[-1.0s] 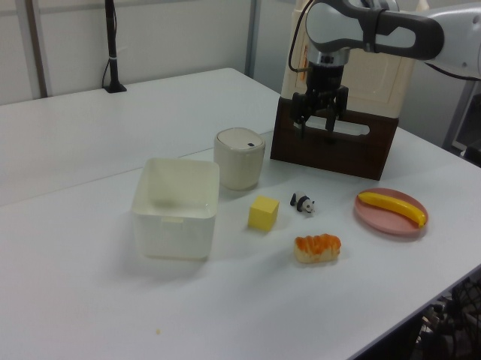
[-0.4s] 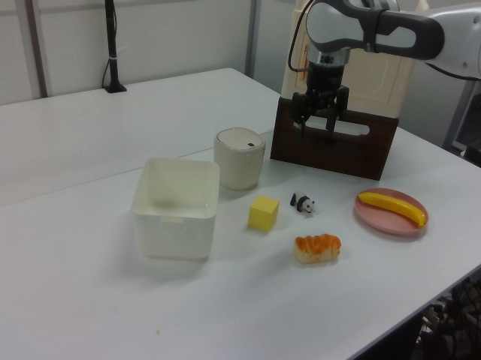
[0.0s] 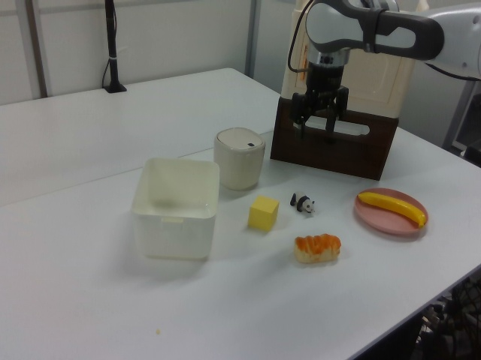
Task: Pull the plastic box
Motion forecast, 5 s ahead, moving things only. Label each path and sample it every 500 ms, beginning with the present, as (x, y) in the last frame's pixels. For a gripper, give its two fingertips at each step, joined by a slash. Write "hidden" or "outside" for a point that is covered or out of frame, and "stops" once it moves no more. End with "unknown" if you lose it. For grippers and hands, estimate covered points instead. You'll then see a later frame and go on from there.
white plastic box: (177, 209) (177, 209) (177, 209) (177, 209) (177, 209) (177, 209) (177, 209) (177, 209) (177, 209) (185, 210) (201, 211)
gripper: (329, 131)/(301, 138) (329, 131)/(301, 137) (328, 132)/(300, 139) (315, 137)/(296, 149) (295, 151)/(291, 166) (262, 161)/(260, 179) (232, 156)/(230, 177) (209, 167)/(207, 190) (196, 180)/(195, 205) (217, 194)/(219, 216) (238, 188)/(243, 208)

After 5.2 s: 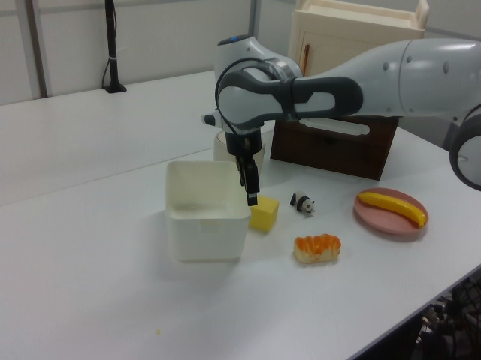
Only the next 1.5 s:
gripper: (246, 186)/(252, 205) (245, 173)/(243, 191) (288, 127)/(265, 138) (329, 116)/(302, 123)

